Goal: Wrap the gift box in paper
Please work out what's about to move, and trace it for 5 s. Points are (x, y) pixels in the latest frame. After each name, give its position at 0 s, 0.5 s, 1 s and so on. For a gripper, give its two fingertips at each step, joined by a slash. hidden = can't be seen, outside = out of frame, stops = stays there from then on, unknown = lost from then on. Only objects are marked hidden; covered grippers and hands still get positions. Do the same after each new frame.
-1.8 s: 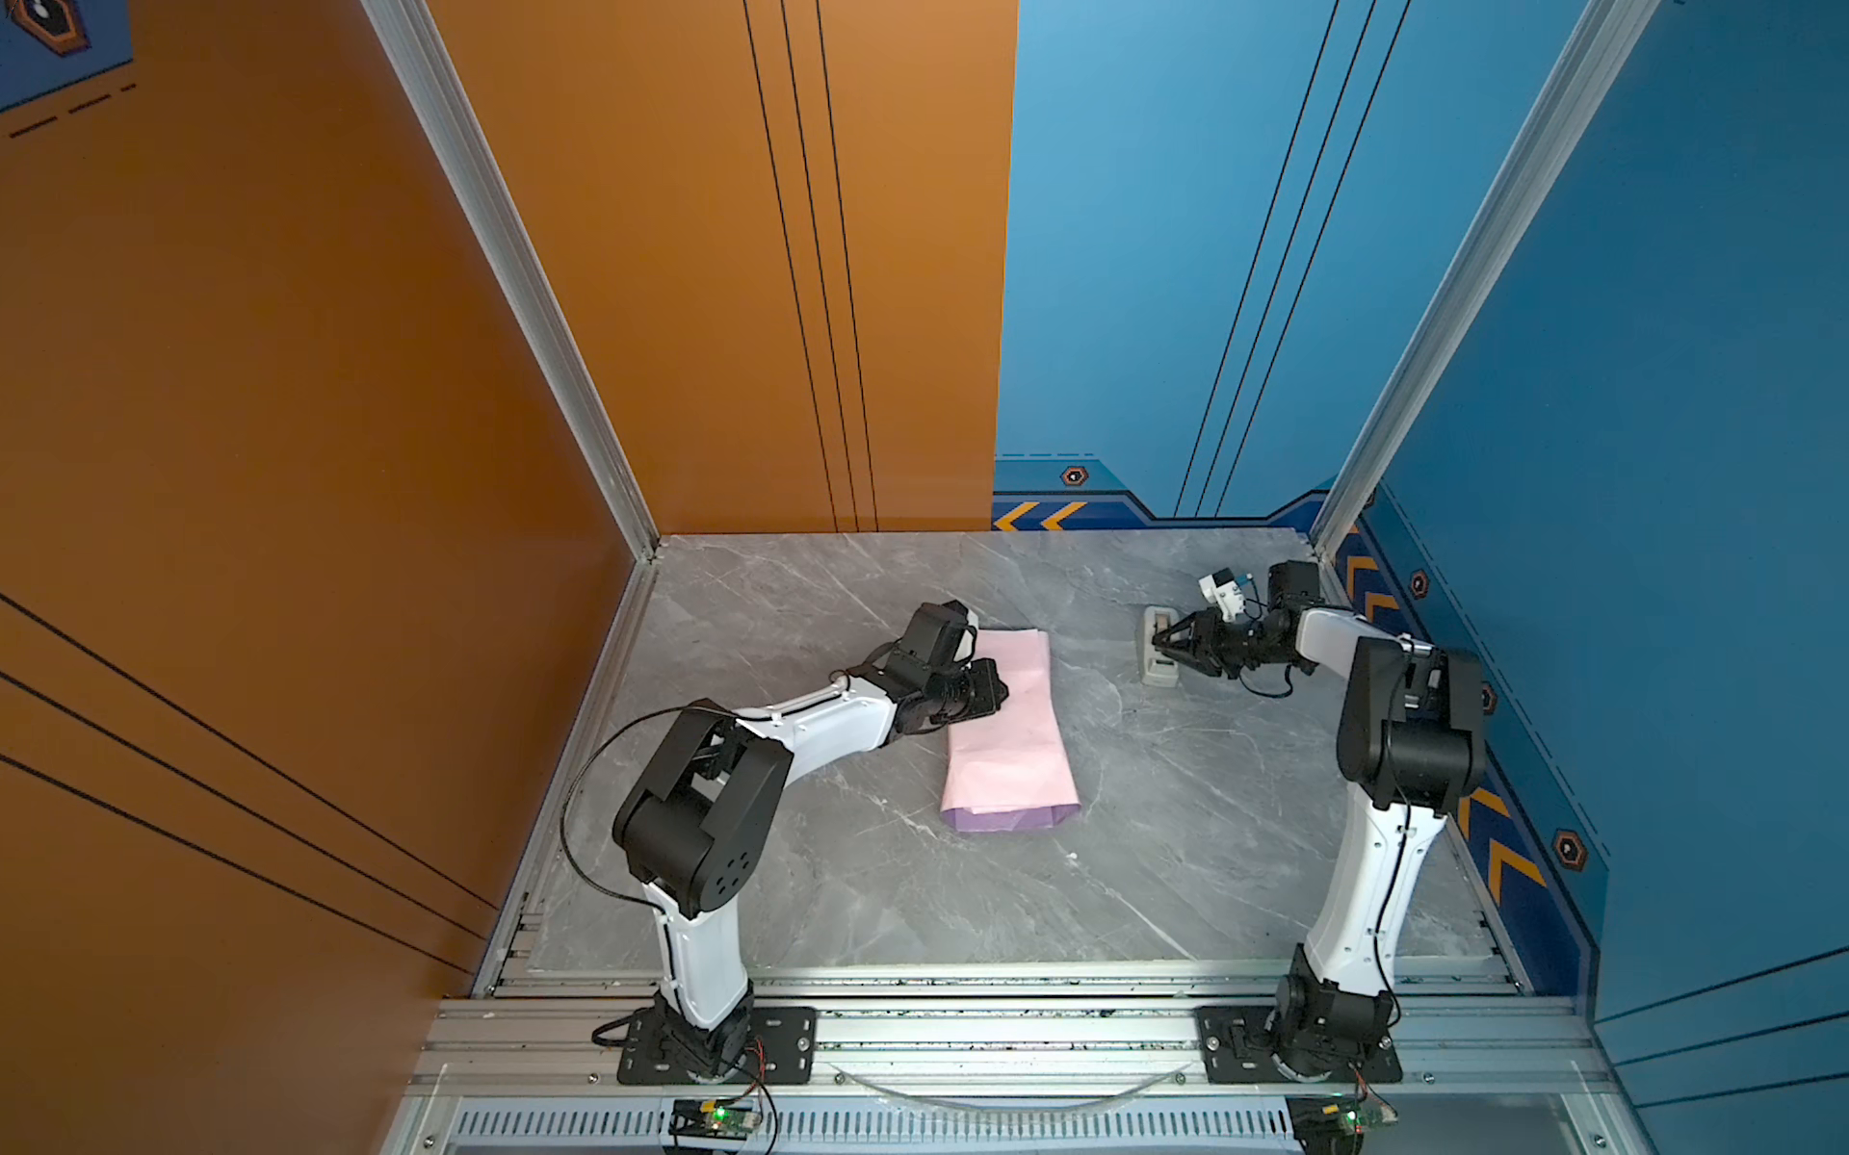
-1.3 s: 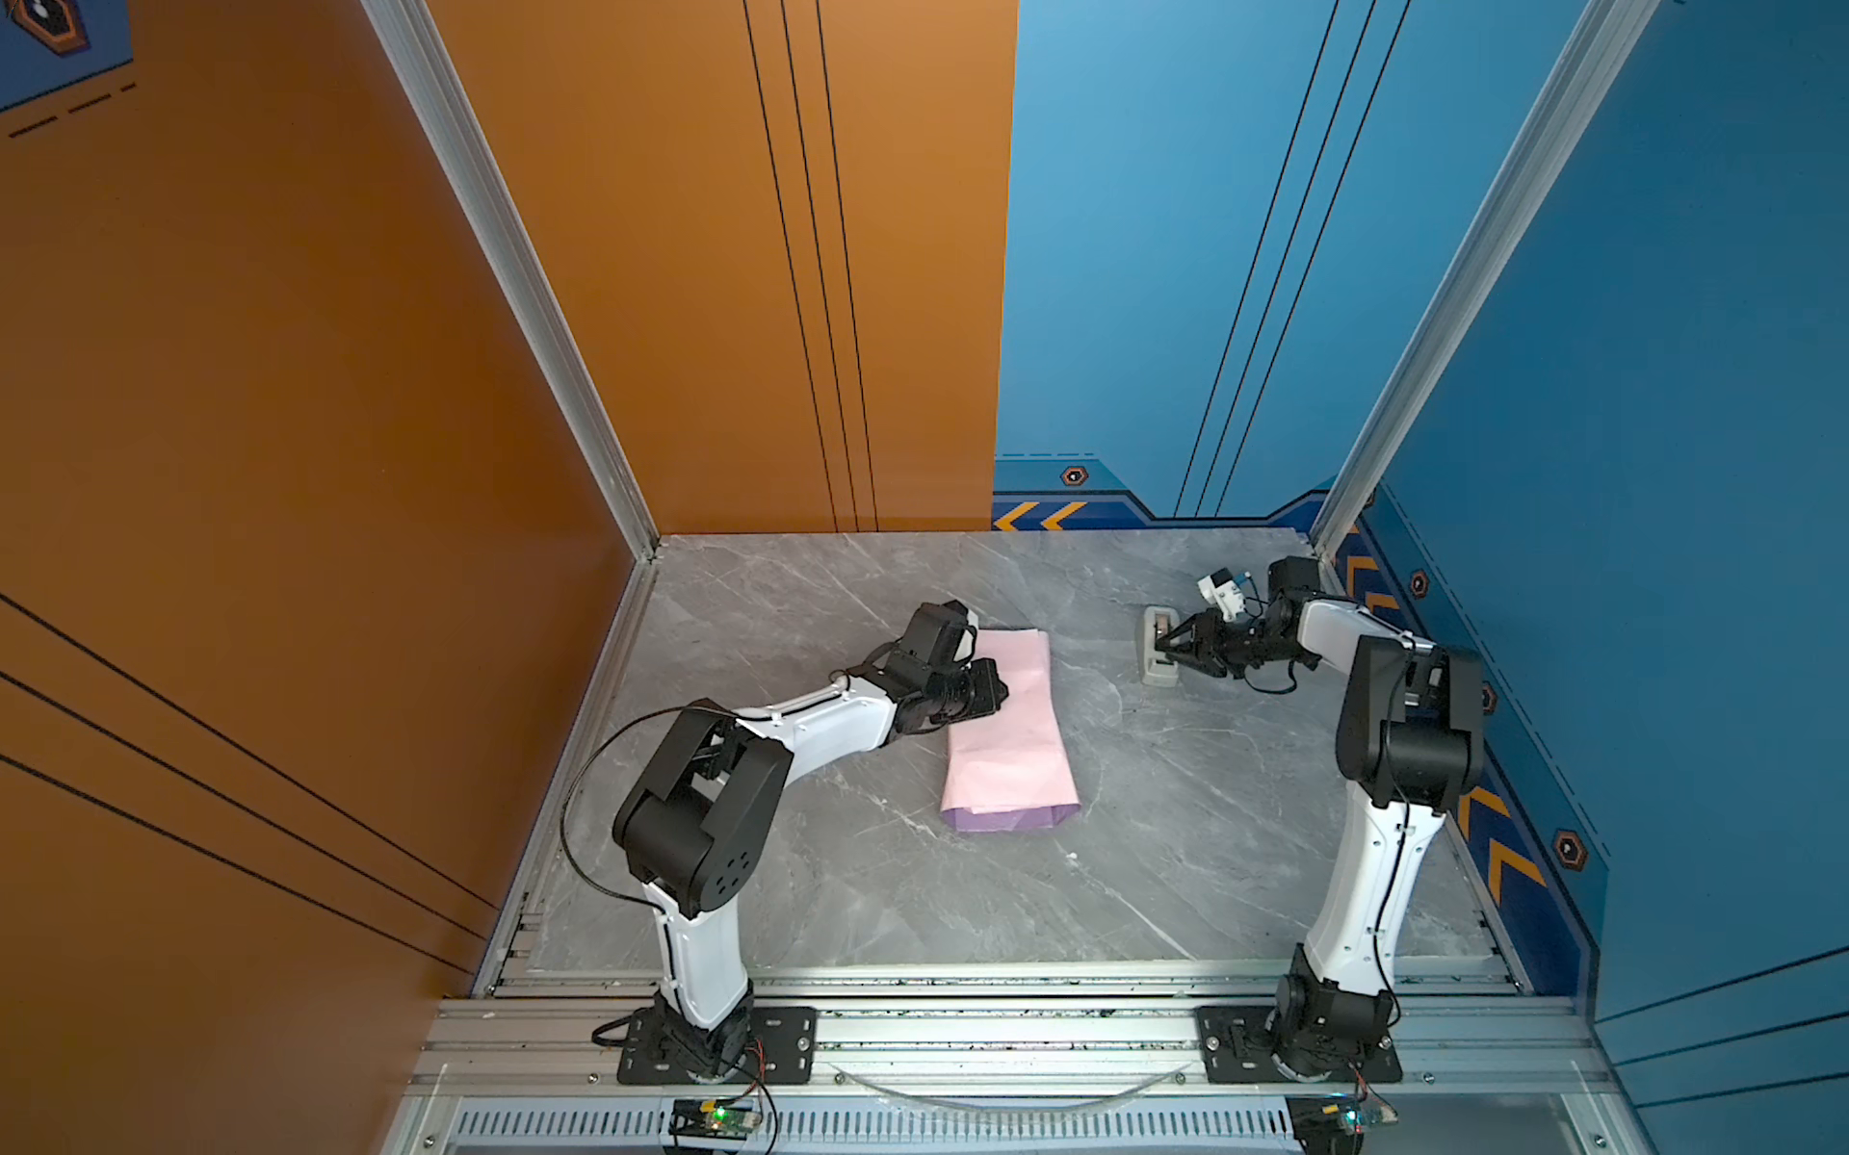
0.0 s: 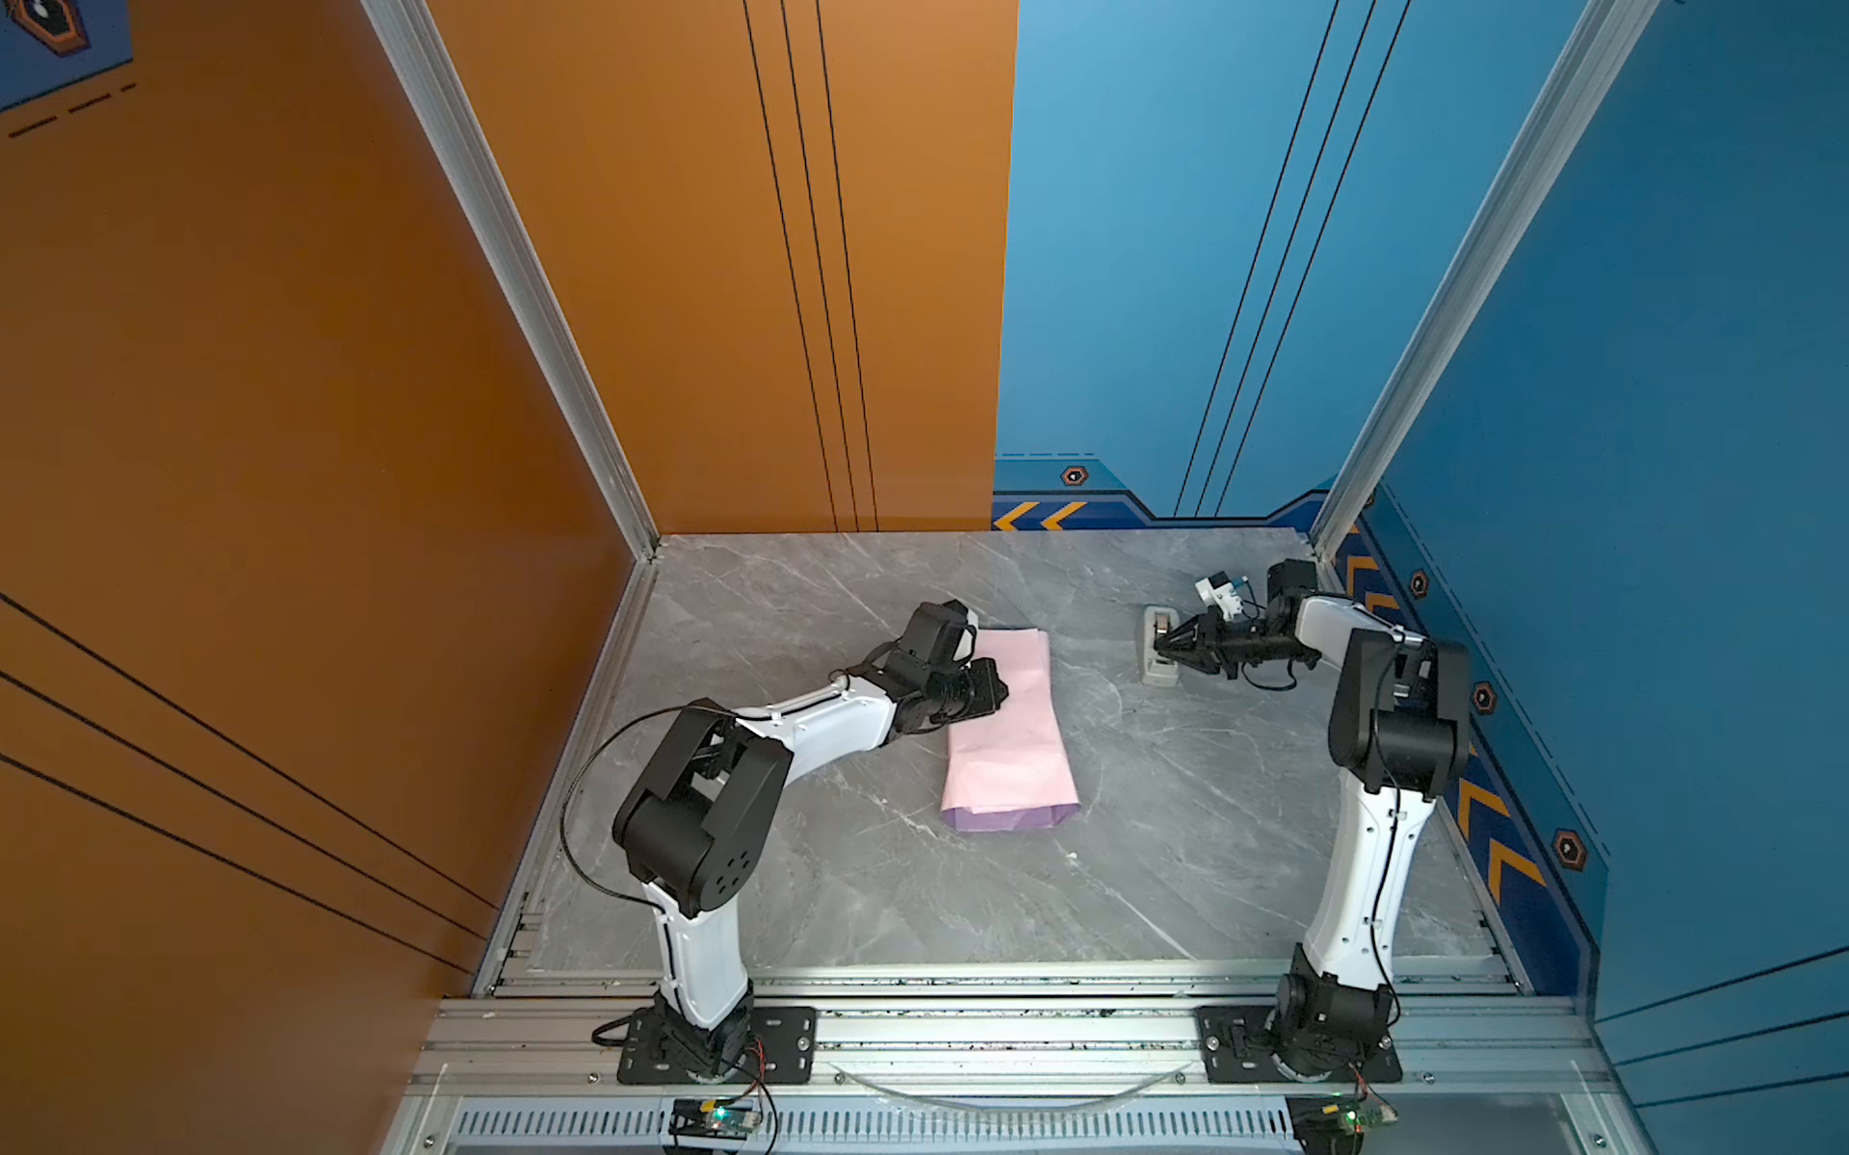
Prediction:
robot's right gripper: (1155, 645)/(1159, 651) (1158, 648)/(1159, 650) (1157, 645)/(1158, 646) (1162, 629)/(1162, 630) (1163, 650)/(1163, 650) (1164, 675)/(1165, 676) (1165, 681)/(1166, 682) (1175, 683)/(1176, 684) (1169, 698)/(1169, 699) stops

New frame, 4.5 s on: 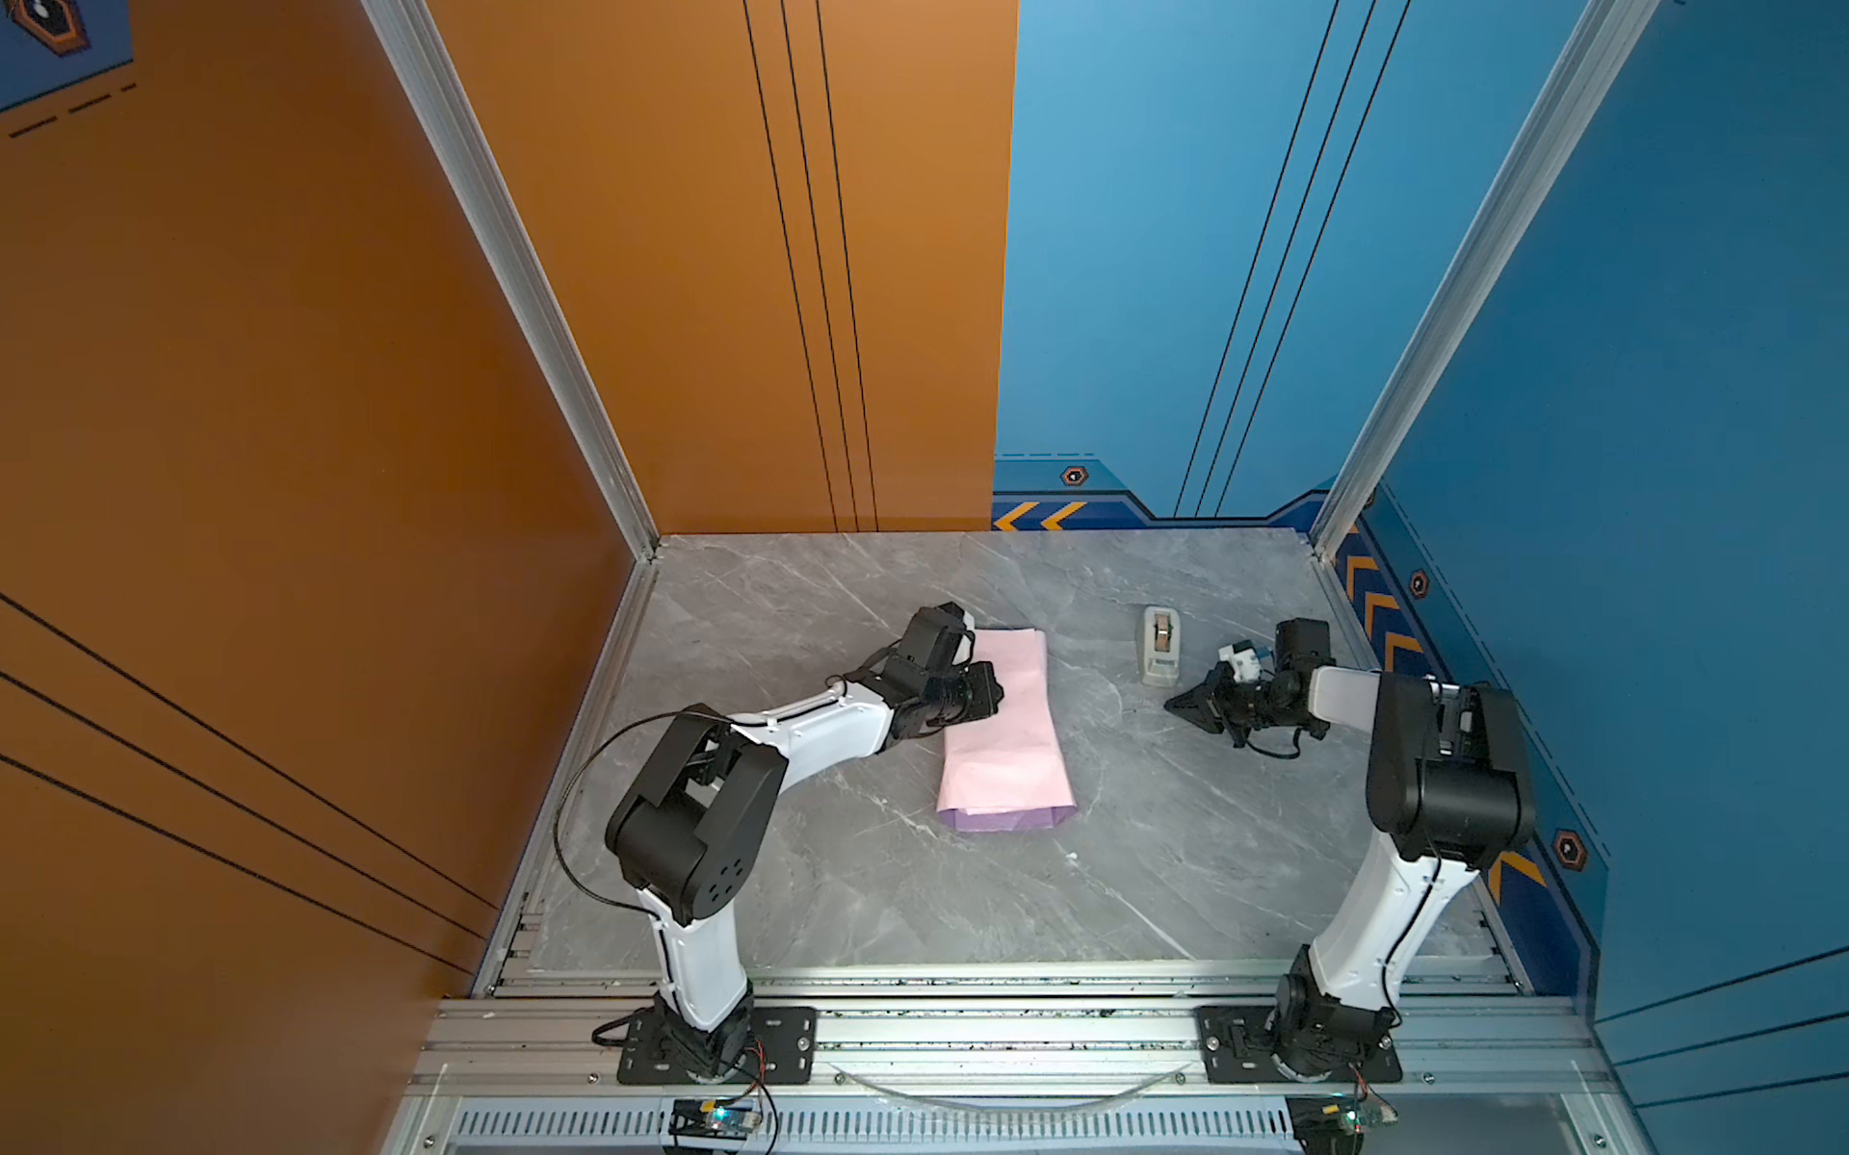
robot's right gripper: (1167, 706)/(1168, 707) (1171, 707)/(1171, 708) (1174, 716)/(1174, 717) (1153, 658)/(1154, 658) (1076, 671)/(1077, 671) (1028, 697)/(1029, 697) (1043, 717)/(1044, 717) (1053, 714)/(1054, 714) stops

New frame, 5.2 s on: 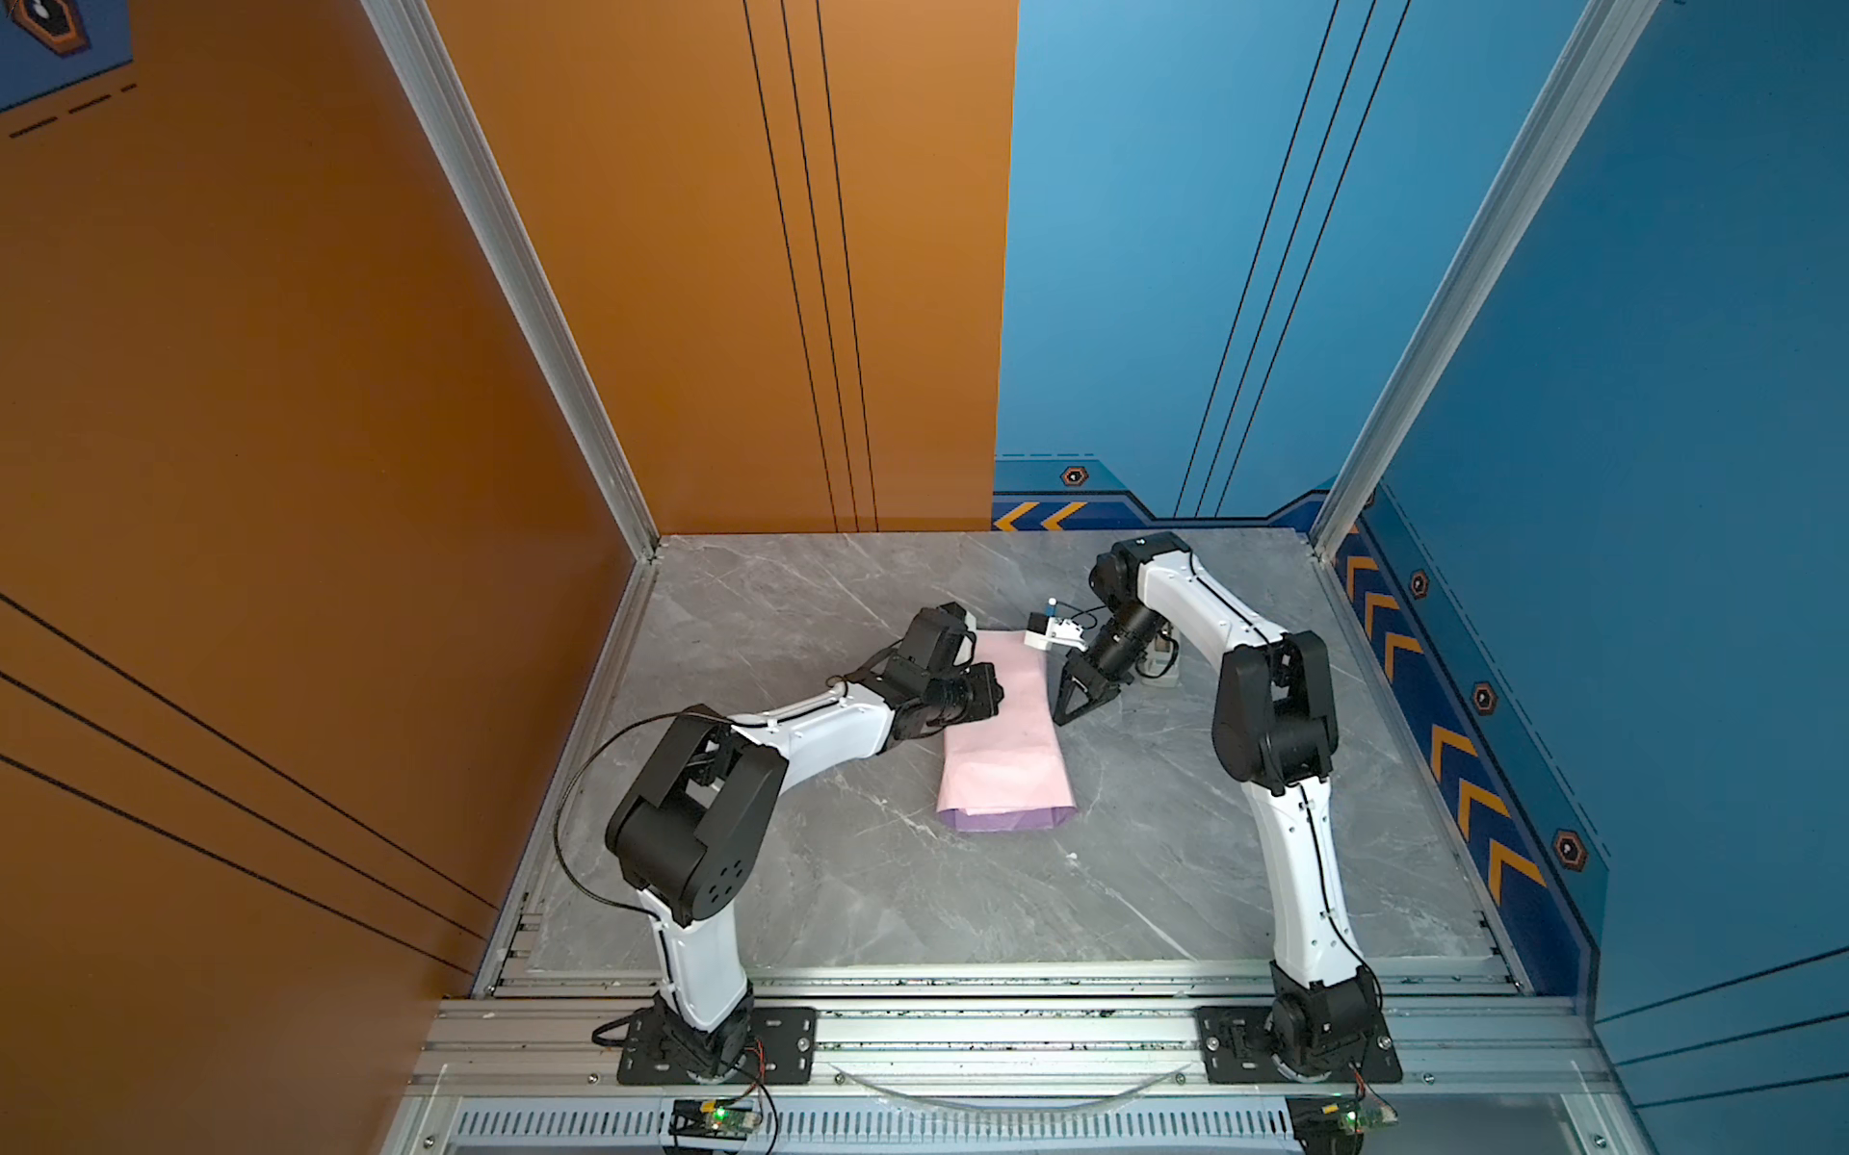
robot's left gripper: (998, 694)/(1003, 693) (998, 694)/(1003, 693) (998, 694)/(1003, 693) (998, 694)/(1003, 693) (998, 694)/(1002, 693) (998, 694)/(1002, 693) (997, 694)/(1002, 693) (997, 694)/(1001, 694) (997, 694)/(1001, 694) (997, 694)/(1004, 693) (957, 668)/(981, 661)
robot's right gripper: (1058, 722)/(1061, 721) (1054, 716)/(1063, 714) (1053, 714)/(1069, 712) (1046, 711)/(1065, 710) (1041, 712)/(1064, 712) (1057, 683)/(1083, 685) (1039, 705)/(1064, 716) (1032, 707)/(1053, 717) (1028, 712)/(1052, 725) (1027, 713)/(1056, 728) (1032, 702)/(1066, 716)

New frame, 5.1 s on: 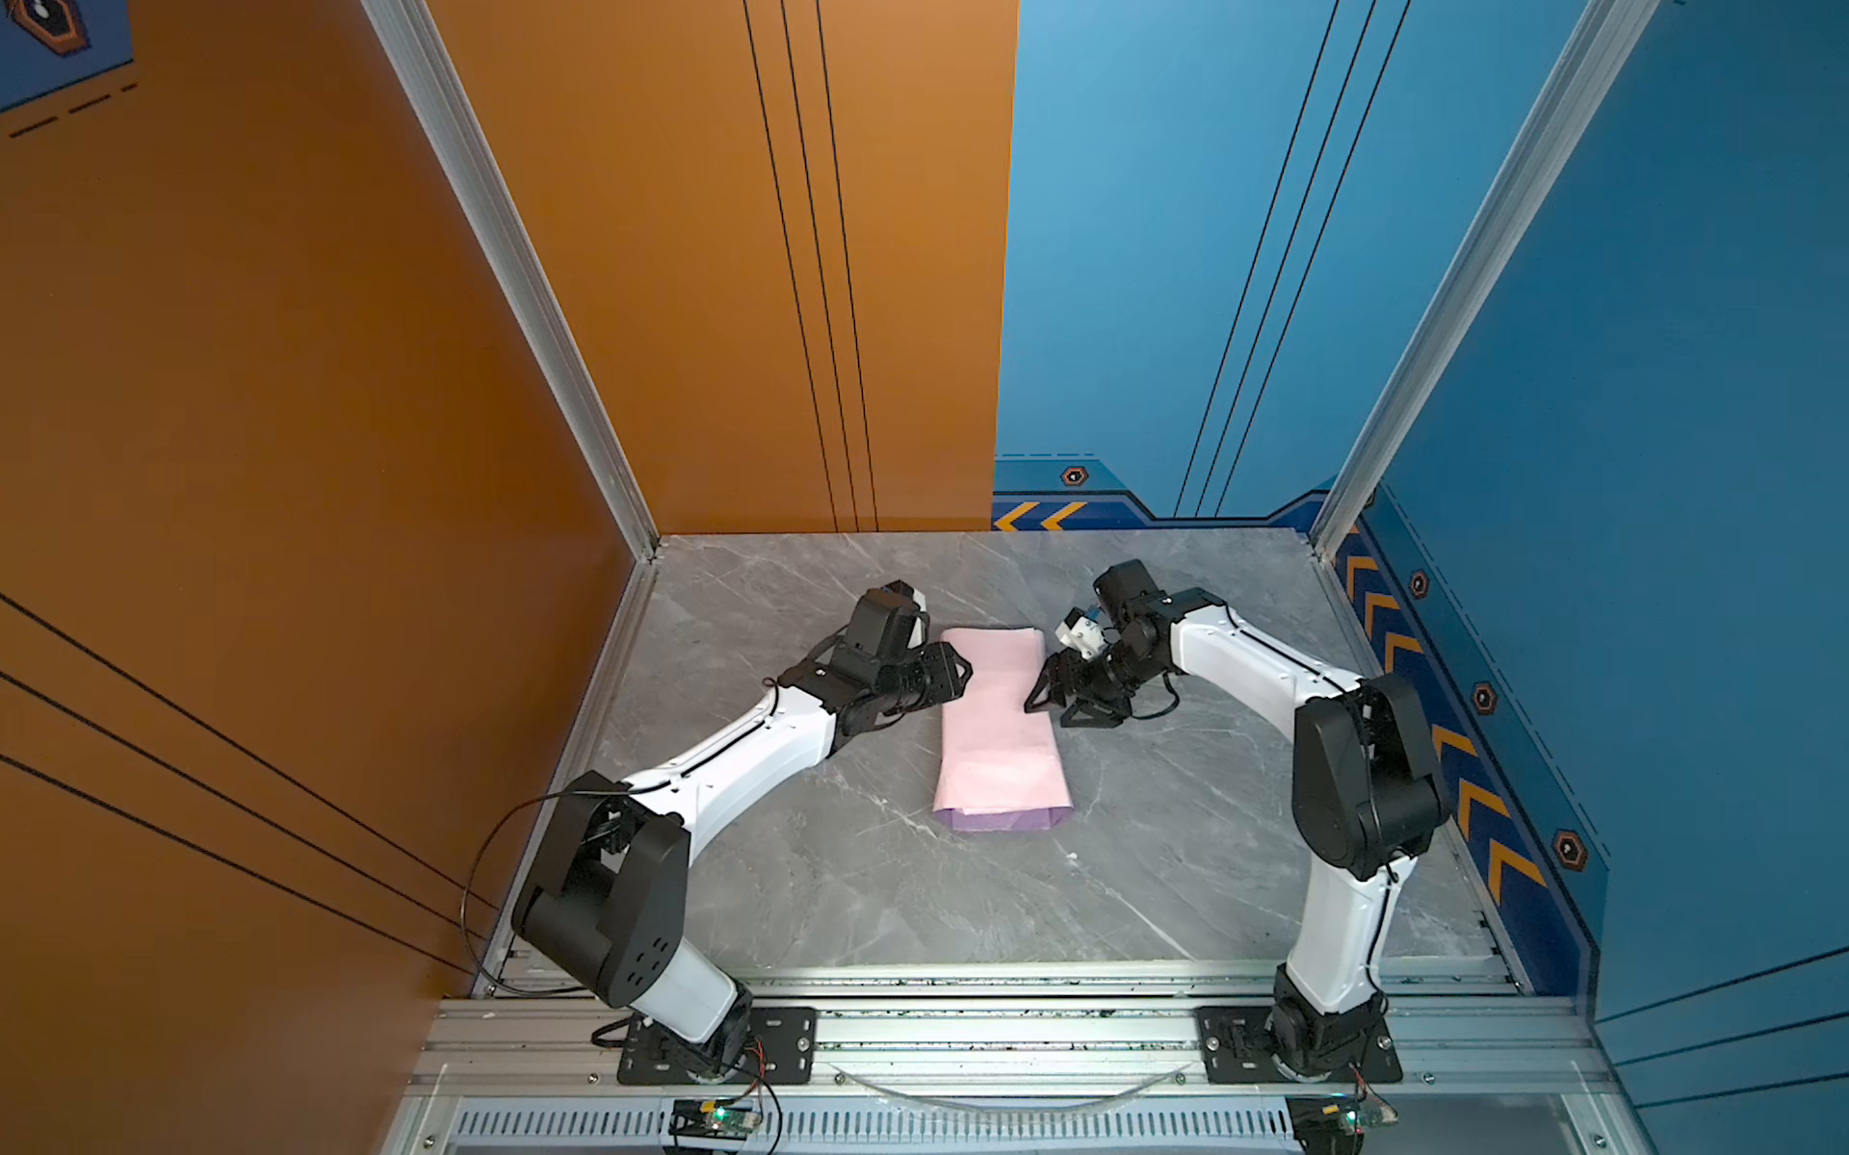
robot's left gripper: (947, 678)/(971, 671) (953, 717)/(970, 711) (963, 671)/(1001, 681) (1002, 709)/(1024, 756) (999, 698)/(1017, 742) (1002, 707)/(1017, 746) (1004, 701)/(1022, 745) (998, 680)/(1022, 731) (992, 698)/(1007, 732) stops
robot's right gripper: (1027, 708)/(1061, 722) (1021, 705)/(1049, 716) (1078, 684)/(1110, 698) (1081, 744)/(1114, 750) (1060, 749)/(1092, 748) (1045, 752)/(1072, 748) (1045, 738)/(1051, 736) (1048, 739)/(1049, 738) (1056, 745)/(1082, 738) (1050, 747)/(1076, 740) (1044, 729)/(1052, 728)

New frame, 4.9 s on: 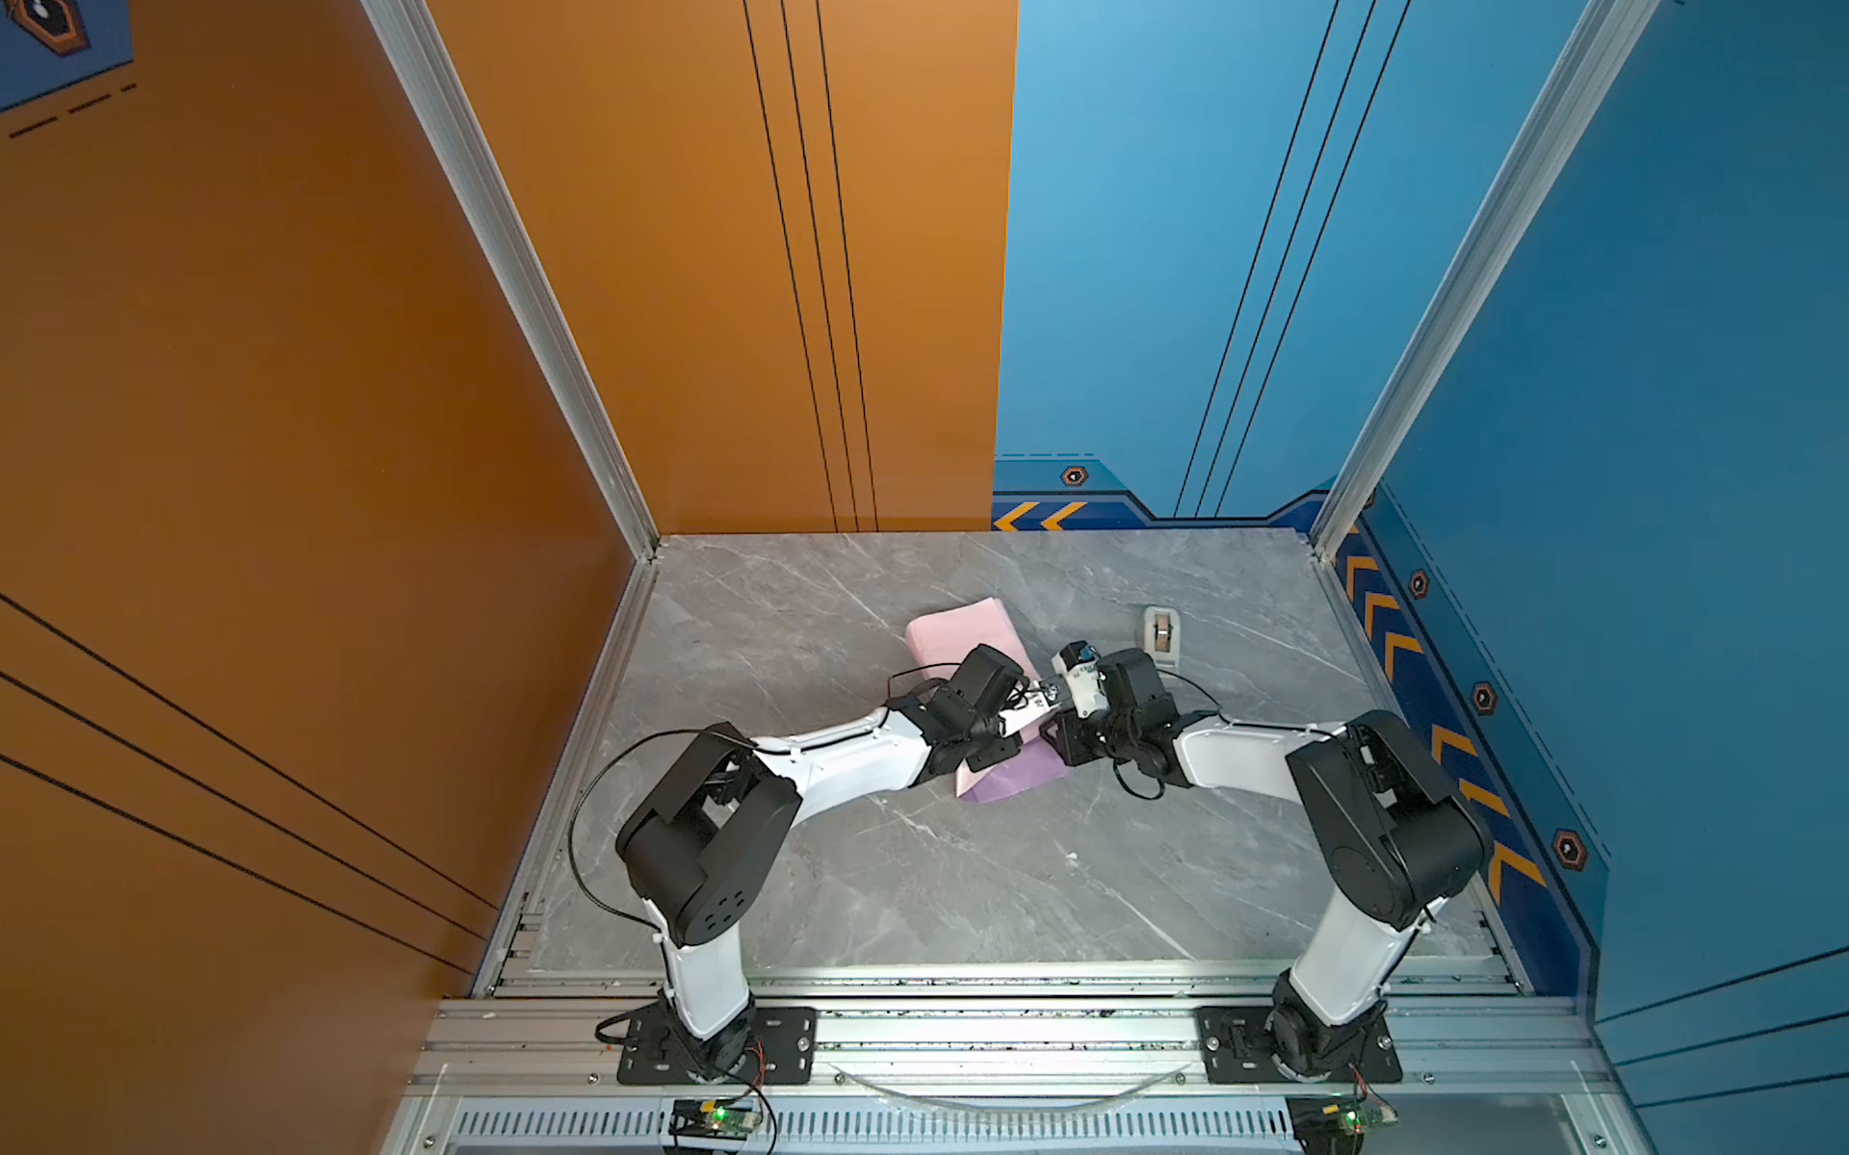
robot's right gripper: (1042, 731)/(1055, 727) (1050, 725)/(1051, 724) (1055, 731)/(1060, 730) (1077, 723)/(1096, 723) (1059, 733)/(1071, 734) (1040, 737)/(1049, 738) (1036, 742)/(1042, 743) (1025, 744)/(1036, 747) (1031, 738)/(1037, 740) (1028, 737)/(1041, 743) (1070, 715)/(1086, 723)

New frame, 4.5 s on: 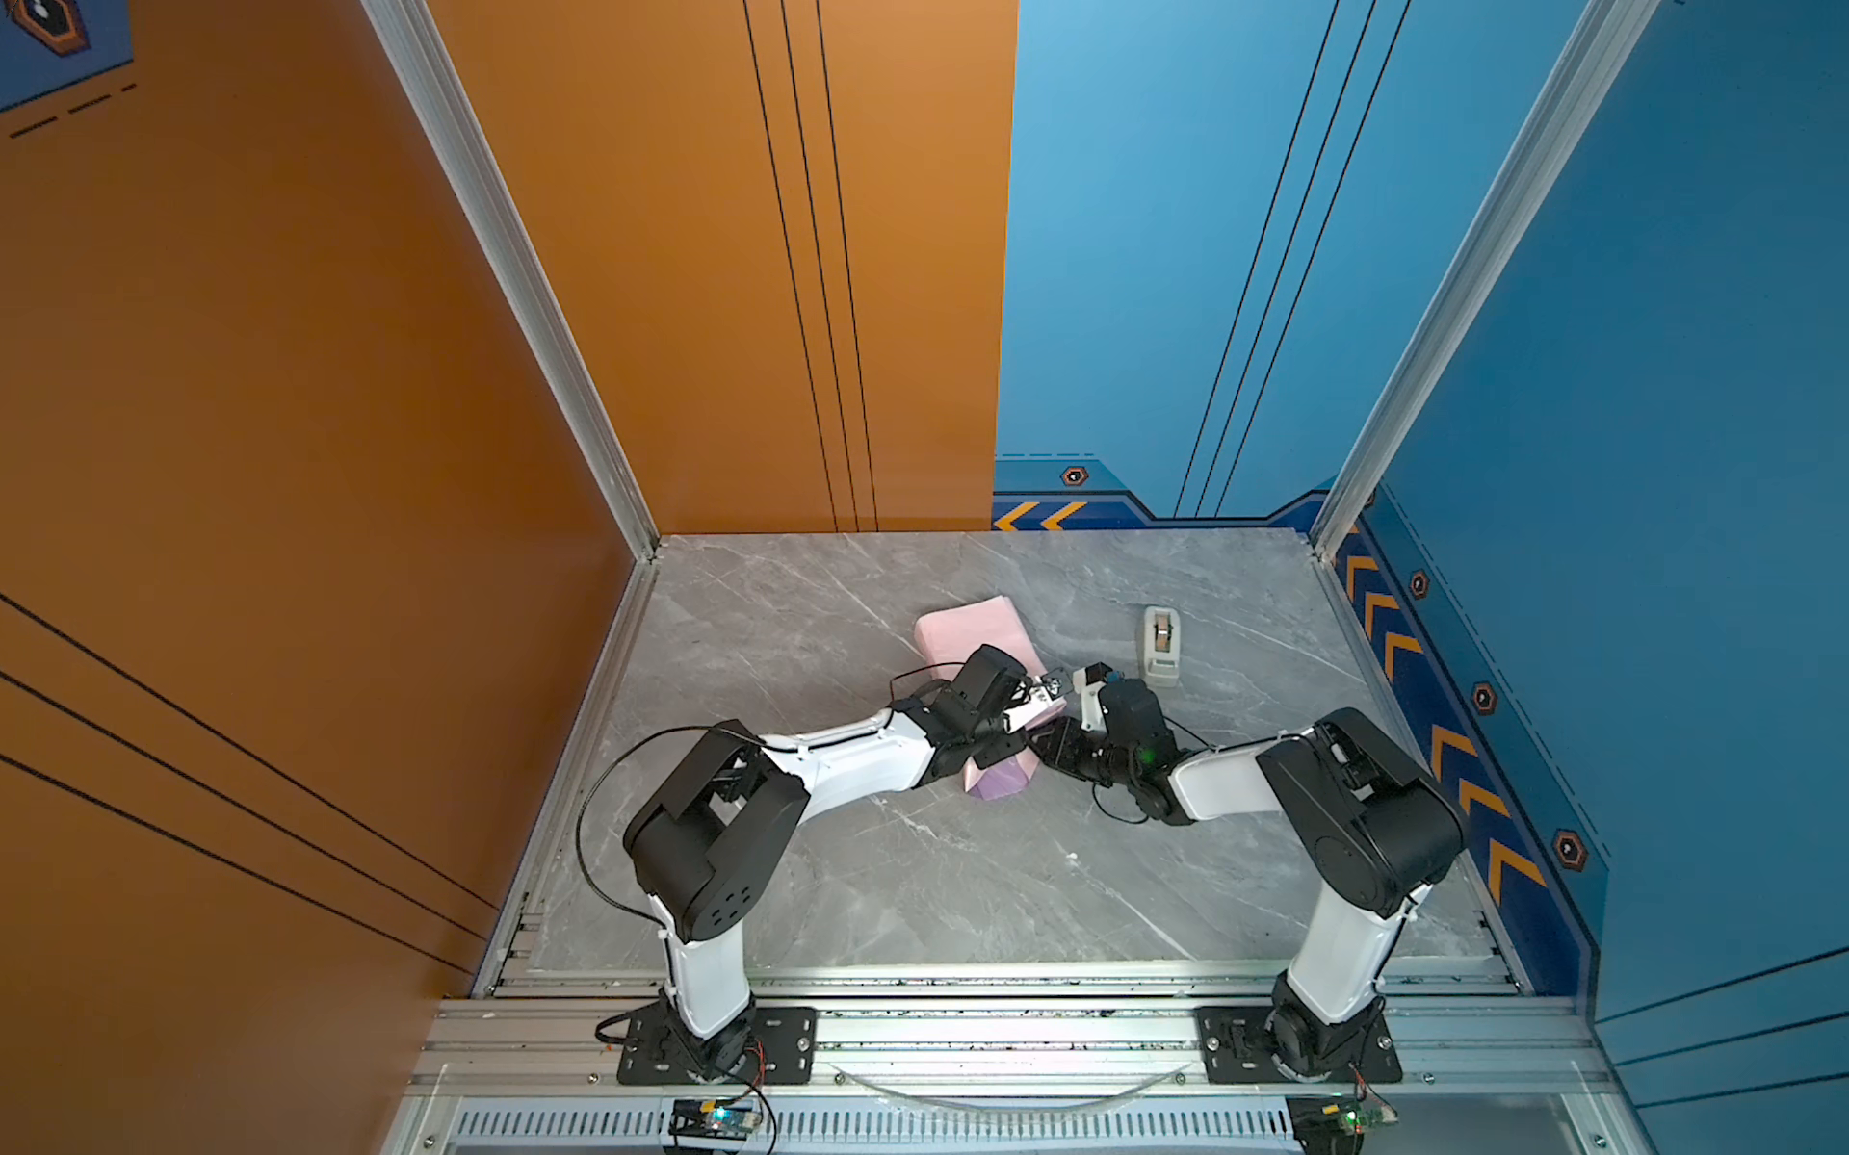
robot's right gripper: (1028, 737)/(1040, 743) (1070, 715)/(1086, 723) (1052, 684)/(1070, 694) (1047, 697)/(1066, 707) (1051, 698)/(1064, 704) (1050, 697)/(1064, 703) (1086, 704)/(1102, 714) (1063, 733)/(1069, 737) (1037, 725)/(1041, 728) (1029, 735)/(1036, 740) (1027, 746)/(1030, 747)

